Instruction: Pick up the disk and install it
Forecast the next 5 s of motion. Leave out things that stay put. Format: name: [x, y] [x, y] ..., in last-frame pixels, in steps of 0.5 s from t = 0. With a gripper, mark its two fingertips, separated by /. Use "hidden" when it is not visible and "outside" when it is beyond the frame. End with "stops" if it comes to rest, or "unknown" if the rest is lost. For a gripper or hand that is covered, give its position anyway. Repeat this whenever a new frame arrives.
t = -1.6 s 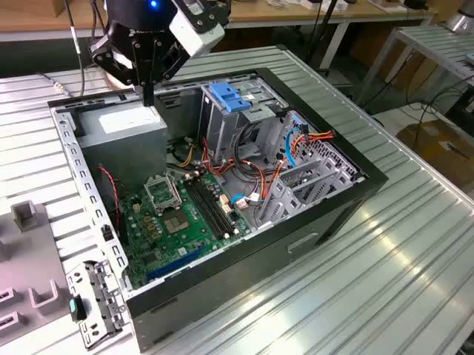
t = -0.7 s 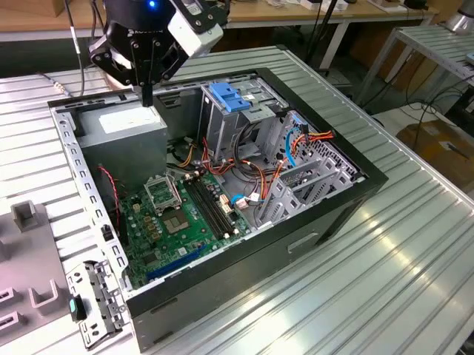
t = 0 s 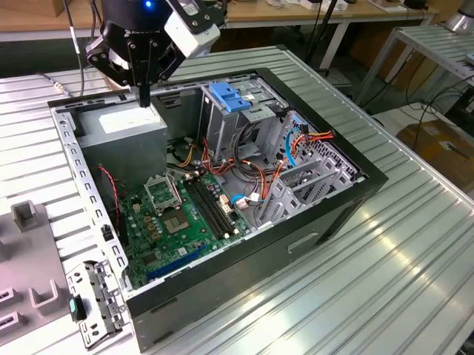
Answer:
gripper: [146, 106]/[145, 106] [144, 107]/[144, 107] [143, 107]/[143, 107] [141, 107]/[141, 107] [140, 108]/[140, 108] [139, 108]/[138, 108] [137, 109]/[137, 109] [136, 109]/[135, 109] [134, 109]/[134, 109] [133, 110]/[132, 110] [130, 110]/[130, 110]

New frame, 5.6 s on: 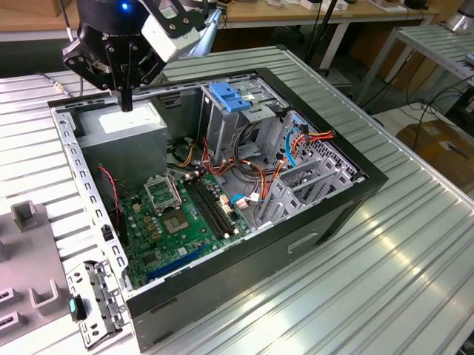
gripper: [128, 111]/[128, 111] [127, 111]/[126, 111] [125, 112]/[124, 112] [123, 112]/[122, 112] [121, 113]/[120, 113] [118, 114]/[118, 114] [116, 114]/[116, 114] [114, 115]/[113, 115] [111, 115]/[111, 116] [109, 116]/[109, 116] [107, 117]/[106, 117]

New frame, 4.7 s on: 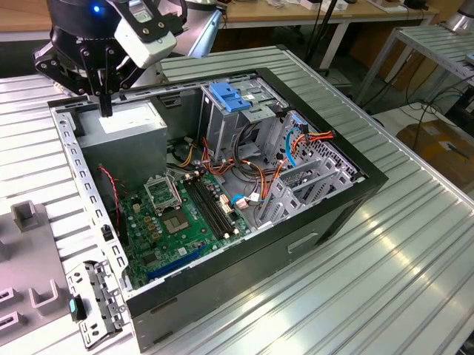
gripper: [108, 116]/[108, 116] [106, 117]/[105, 117] [103, 118]/[103, 118] [101, 119]/[100, 119] [98, 120]/[97, 120] [94, 121]/[94, 121] [92, 121]/[91, 122] [88, 123]/[87, 123] [72, 123]/[72, 124] [66, 121]/[66, 121] [62, 122]/[61, 122]

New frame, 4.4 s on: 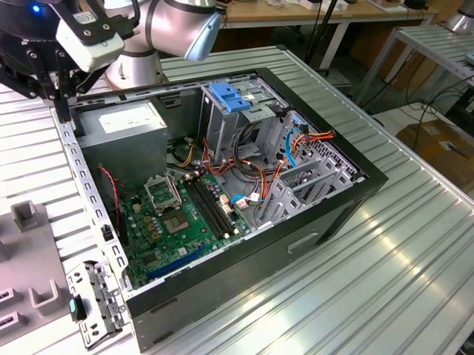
gripper: [67, 122]/[66, 122] [63, 122]/[63, 122] [54, 124]/[54, 124] [53, 124]/[52, 125] [51, 125]/[51, 125] [47, 126]/[47, 126] [42, 127]/[41, 127] [36, 128]/[35, 128] [32, 129]/[31, 129] [28, 130]/[27, 130] [22, 131]/[21, 131]

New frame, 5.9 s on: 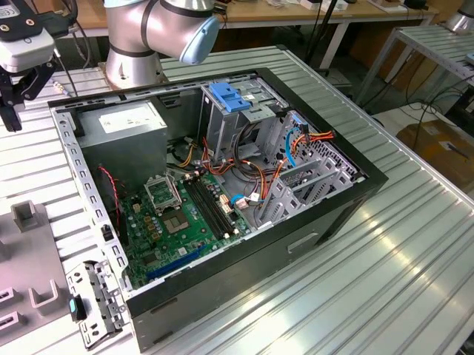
gripper: [18, 132]/[18, 132] [18, 132]/[18, 132] [15, 133]/[14, 133] [11, 134]/[10, 134] [6, 135]/[5, 135] outside outside outside stops

